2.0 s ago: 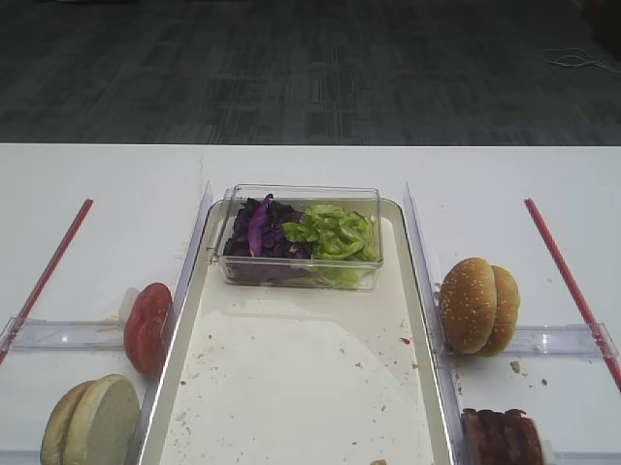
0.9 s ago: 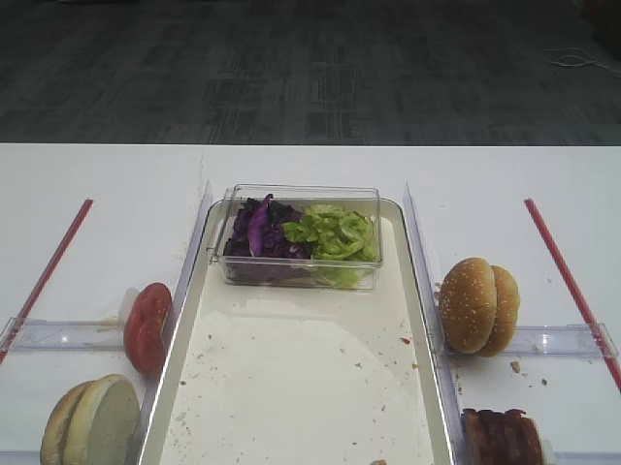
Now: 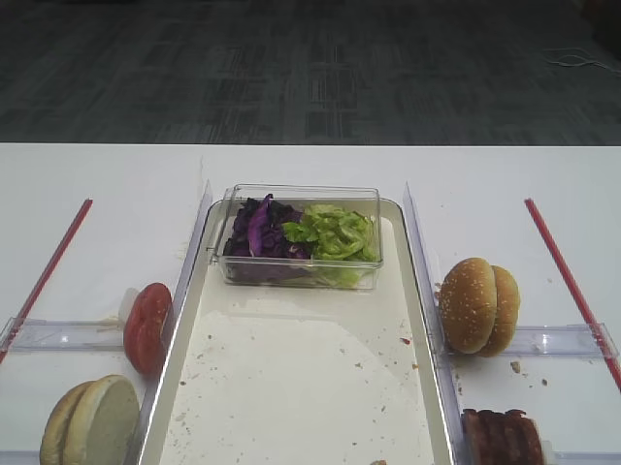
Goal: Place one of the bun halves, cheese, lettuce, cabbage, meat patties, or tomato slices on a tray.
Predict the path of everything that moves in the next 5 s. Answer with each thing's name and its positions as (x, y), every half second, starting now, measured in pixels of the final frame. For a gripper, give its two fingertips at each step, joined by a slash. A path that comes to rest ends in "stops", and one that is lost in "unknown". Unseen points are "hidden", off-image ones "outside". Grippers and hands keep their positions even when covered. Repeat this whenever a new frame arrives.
black robot gripper: outside outside outside (24, 425)/(0, 415) (116, 444)/(47, 430) (153, 440)/(57, 428) (154, 416)/(62, 408) (140, 428)/(61, 419) (126, 440)/(61, 431) (113, 447)/(62, 437) (108, 433)/(71, 424)

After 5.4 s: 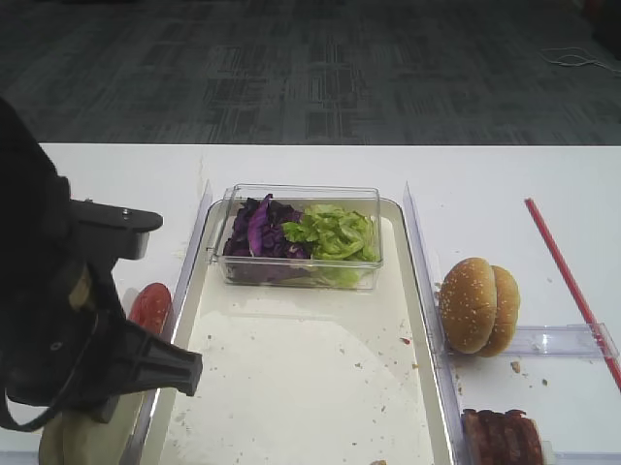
pale bottom bun half: (102, 425) (77, 394) (66, 381) (53, 369) (12, 347) (1, 334) (24, 327) (128, 289) (231, 251) (259, 276) (281, 313)
black robot gripper: (103, 421)/(78, 413) (73, 388)/(52, 380) (62, 374)/(41, 367) (46, 360)/(26, 354) (4, 343)/(0, 339) outside (21, 326)/(16, 323) (124, 286)/(117, 288) (227, 247)/(218, 254) (256, 272)/(246, 279) (278, 308)/(267, 315)

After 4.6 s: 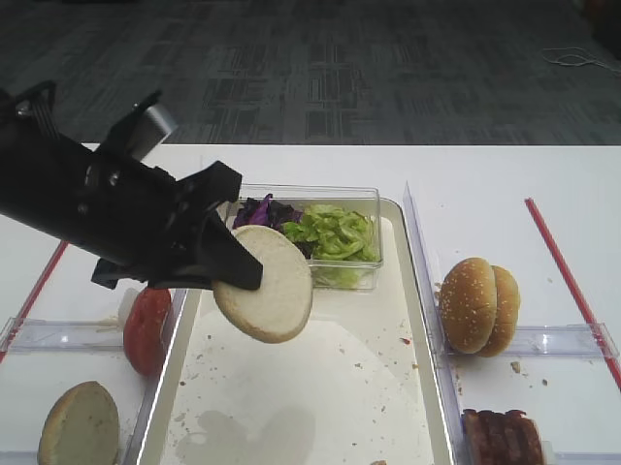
pale bottom bun half: (262, 284) (285, 319) (283, 332) (284, 339) (289, 350) (294, 362) (299, 373) stops
black robot gripper: (259, 279)/(249, 287) (282, 314)/(271, 321) (281, 326)/(270, 334) (283, 331)/(272, 339) (298, 302)/(270, 319) (314, 273)/(268, 299) (329, 244)/(266, 279) (313, 228)/(242, 262) (238, 260)/(174, 278) (148, 304)/(94, 302) (58, 349)/(14, 325)

